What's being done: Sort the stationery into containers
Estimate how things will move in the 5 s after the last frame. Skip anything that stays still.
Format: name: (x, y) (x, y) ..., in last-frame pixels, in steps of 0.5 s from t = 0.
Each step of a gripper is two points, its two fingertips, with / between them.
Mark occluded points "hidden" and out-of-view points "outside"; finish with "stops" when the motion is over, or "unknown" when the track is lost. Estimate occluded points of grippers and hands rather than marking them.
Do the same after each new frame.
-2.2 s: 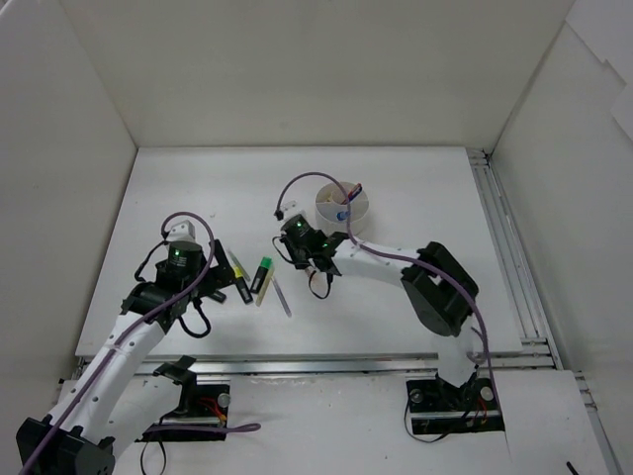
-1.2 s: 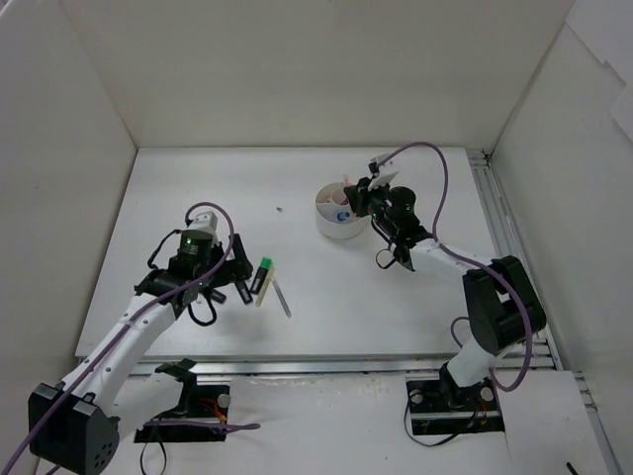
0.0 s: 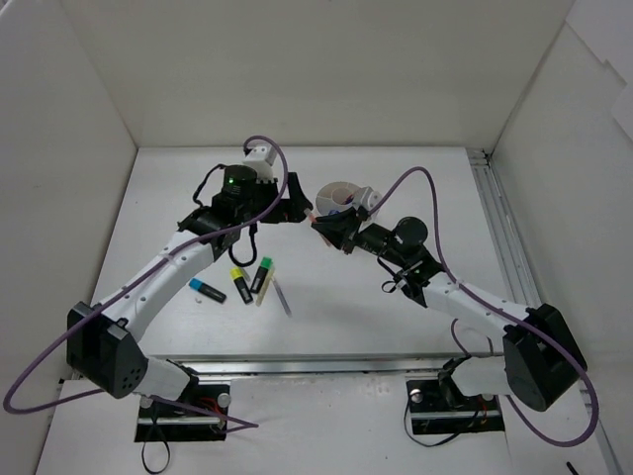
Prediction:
orange pastel pen: (318, 228) (322, 225) (322, 224) (353, 196) (354, 194) (352, 199) (353, 203) (353, 206) hidden (353, 208) (353, 208)
robot's left gripper: (281, 205)/(312, 206) (287, 210)/(320, 214) (287, 210)/(320, 215) (249, 237)/(284, 236) (247, 241)/(282, 240) (248, 242)/(282, 240) (249, 243)/(283, 241) (248, 269)/(281, 269) (241, 295)/(273, 292) (211, 300)/(244, 289) (203, 304)/(237, 293)
robot's right gripper: (313, 224)/(314, 222) (317, 222)/(318, 221) (318, 220)/(319, 220) (353, 193)/(354, 192) (352, 187)/(353, 186) (350, 199)/(351, 198) (343, 205)/(363, 197) (343, 198)/(378, 188) (319, 239)/(352, 225) (271, 287)/(299, 268) (281, 294)/(294, 286)

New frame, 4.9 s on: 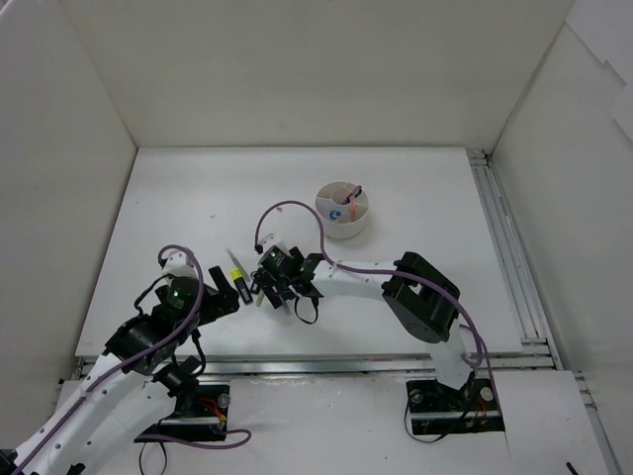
lilac pastel pen: (281, 296) (291, 287) (315, 253) (346, 215) (351, 208) (352, 204) (342, 211) (324, 222) (317, 226) (325, 219) (359, 195)
robot's left gripper: (204, 305)/(237, 293) (206, 302)/(241, 292) (211, 295)/(246, 287) (215, 287)/(250, 281) (220, 276)/(255, 270) (225, 273)/(260, 267) (233, 260)/(267, 255) (271, 216)/(304, 215) (281, 211)/(316, 214) (281, 213)/(317, 218) (234, 248)/(270, 250)
robot's right gripper: (277, 298)/(298, 284) (288, 287)/(288, 287) (309, 268)/(310, 268) (349, 210)/(350, 209) (352, 188)/(353, 188) (348, 204)/(349, 204) (345, 206)/(346, 205) (318, 221)/(319, 220) (313, 226)/(314, 225) (317, 218)/(318, 217) (359, 195)/(360, 195)

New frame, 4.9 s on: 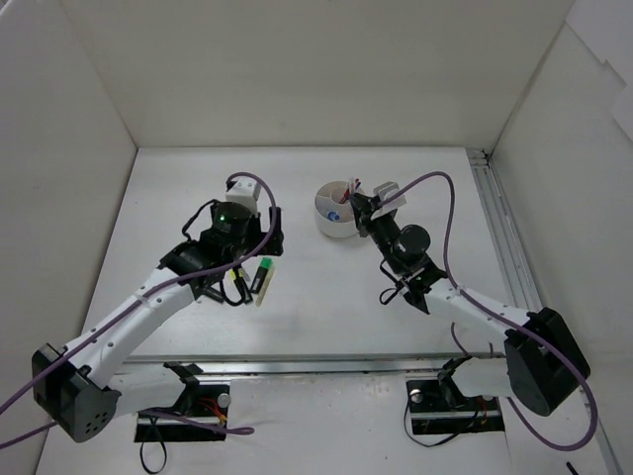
orange pastel pen: (351, 216) (349, 215) (350, 214) (353, 213) hidden hidden hidden hidden hidden hidden (331, 214)
lilac pastel pen: (354, 196) (357, 200) (344, 205) (324, 209) (321, 235) (328, 244) (331, 238) (331, 238) (331, 238) (329, 247) (324, 266)
blue-capped clear bottle: (332, 215) (330, 213) (328, 212) (328, 212) (328, 212) (328, 211) (327, 211) (327, 211) (325, 210) (321, 202) (321, 193)
robot's left gripper: (248, 233)/(284, 236) (232, 258)/(267, 259) (236, 258)/(271, 259) (266, 218)/(299, 218) (286, 212)/(319, 218) (274, 218)/(309, 223) (231, 243)/(265, 244) (230, 248)/(265, 251) (229, 248)/(264, 251) (228, 248)/(263, 251) (240, 253)/(273, 259)
robot's right gripper: (350, 197)/(351, 196) (356, 209)/(357, 208) (353, 206)/(354, 206) (328, 209)/(329, 209) (313, 233)/(313, 233) (319, 237)/(325, 233) (339, 260)/(369, 248) (335, 253)/(360, 240) (327, 251)/(349, 238) (326, 254)/(331, 251) (325, 278)/(326, 277)

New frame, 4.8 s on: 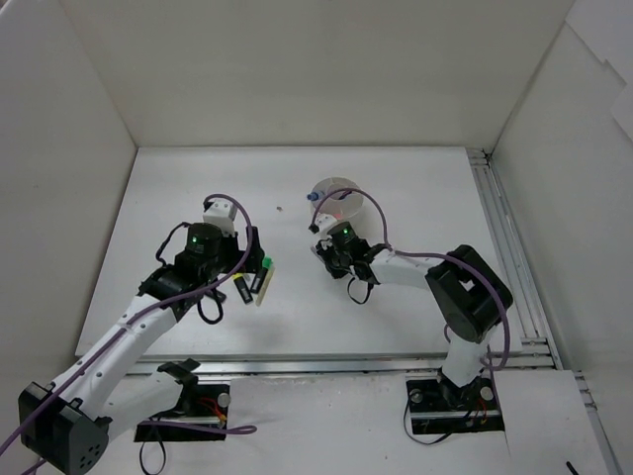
lilac pastel pen: (325, 259) (321, 276) (326, 282) hidden hidden (306, 265) (306, 263) (317, 255) (332, 233) (327, 210) hidden
robot's left gripper: (230, 250)/(264, 253) (282, 269)/(305, 292) (311, 280)/(327, 311) (319, 307)/(320, 308) (315, 292)/(315, 293) (311, 277)/(312, 278) (315, 270)/(316, 270) (313, 267)/(324, 275) (255, 255)/(289, 262) (224, 258)/(258, 255) (225, 258)/(258, 256)
robot's right gripper: (328, 269)/(329, 268) (326, 281)/(327, 280) (330, 298)/(330, 297) (330, 288)/(331, 287) (328, 280)/(346, 267) (328, 252)/(352, 247) (300, 237)/(317, 240) (307, 235)/(308, 235) (334, 201)/(336, 200) (314, 183)/(316, 182) (307, 173)/(309, 172)

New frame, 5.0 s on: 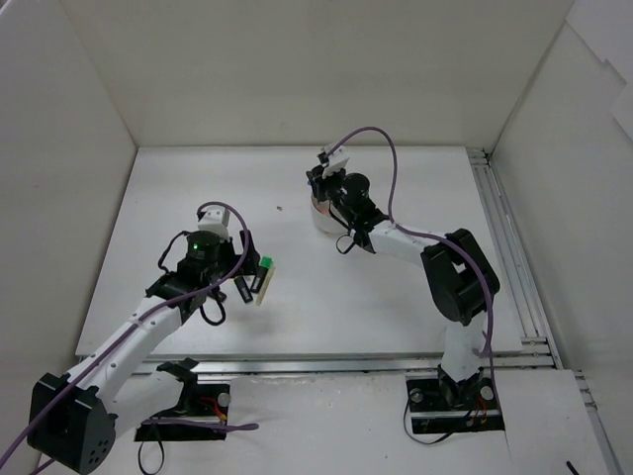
orange pastel pen: (324, 211) (324, 211) (326, 213) hidden hidden (350, 212) stops
yellow pastel pen: (265, 286) (265, 286) (265, 286) (265, 286) (265, 286) (265, 286) (265, 286) hidden (297, 284) (309, 283) (318, 282)
blue-capped clear bottle: hidden hidden (318, 195) hidden hidden (322, 209) stops
robot's left gripper: (225, 258)/(258, 256) (227, 259)/(260, 258) (228, 260)/(260, 258) (228, 262)/(260, 261) (236, 275)/(267, 274) (257, 293)/(287, 297) (261, 296)/(286, 299) (279, 301)/(286, 302) (292, 297)/(293, 297) (312, 281)/(312, 282) (318, 284)/(319, 284)
robot's right gripper: (307, 173)/(309, 172) (308, 172)/(309, 171) (307, 181)/(313, 178) (299, 188)/(321, 176) (312, 208)/(345, 195) (341, 232)/(375, 227) (345, 239)/(380, 236) (347, 241)/(382, 238) (352, 243)/(387, 240) (332, 254)/(362, 255) (322, 261)/(337, 264)

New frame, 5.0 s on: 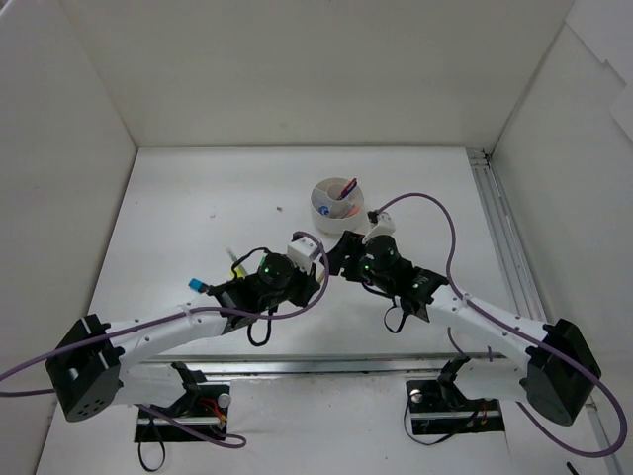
yellow pastel pen: (318, 282) (319, 276) (327, 268) (354, 215) hidden (348, 201) hidden hidden (344, 208) stops
robot's left gripper: (318, 284)/(319, 284) (315, 285)/(315, 285) (299, 274)/(325, 290) (251, 265)/(284, 269) (231, 264)/(263, 262) (225, 266)/(256, 262) (225, 268)/(256, 264) (224, 265)/(255, 260) (216, 267)/(244, 252) (222, 256)/(244, 244) (229, 260)/(237, 255)
robot's right gripper: (322, 261)/(337, 264) (323, 263)/(325, 263) (330, 257)/(332, 257) (356, 209)/(358, 209) (352, 184)/(354, 184) (347, 187)/(349, 186) (342, 191)/(344, 190) (338, 189)/(359, 187) (346, 209)/(380, 204) (365, 228)/(401, 229) (381, 226)/(417, 231)

